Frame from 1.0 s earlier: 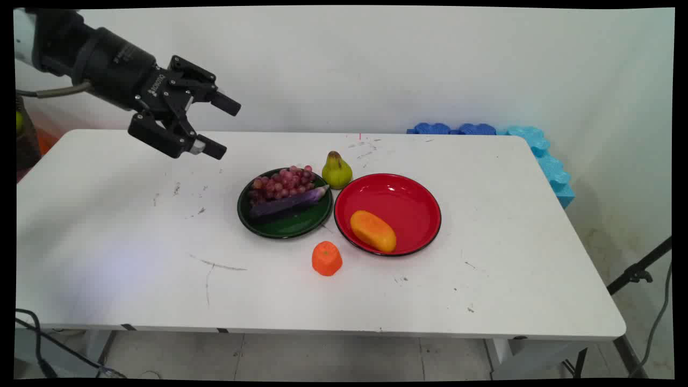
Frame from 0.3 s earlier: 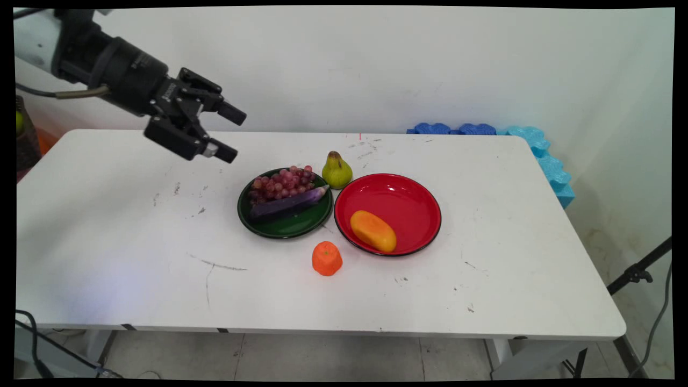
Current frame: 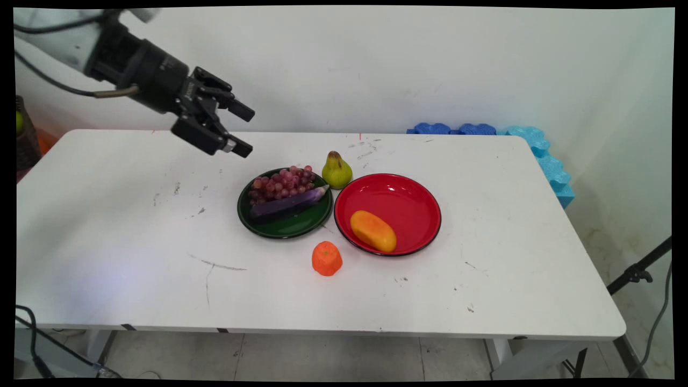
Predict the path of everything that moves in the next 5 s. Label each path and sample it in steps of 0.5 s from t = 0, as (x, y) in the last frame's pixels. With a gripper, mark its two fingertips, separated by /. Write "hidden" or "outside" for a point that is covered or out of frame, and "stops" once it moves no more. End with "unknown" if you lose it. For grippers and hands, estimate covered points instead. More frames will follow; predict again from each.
purple eggplant: (288, 204) (288, 204) (288, 204) (288, 204) (288, 204) (289, 204) (291, 200) (297, 189) (304, 191) (305, 220) (305, 248)
black two-finger gripper: (249, 152)/(252, 116) (256, 154)/(253, 121) (257, 175)/(251, 142) (257, 197)/(255, 167) (264, 213)/(263, 184) (270, 216)/(268, 191) (274, 209)/(273, 194) (278, 193)/(281, 181) (279, 193)/(287, 181) (275, 222)/(285, 208) (275, 252)/(285, 236)

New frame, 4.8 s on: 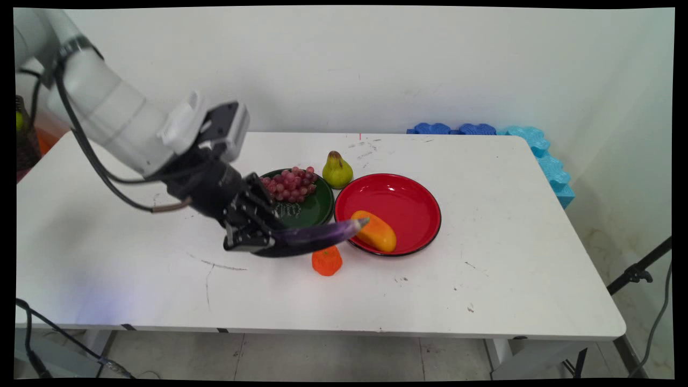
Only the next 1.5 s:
purple eggplant: (304, 240) (307, 261) (310, 280) (314, 287)
black two-finger gripper: (273, 243)/(283, 227) (278, 265)/(287, 250) (282, 286)/(292, 271) (288, 292)/(298, 277)

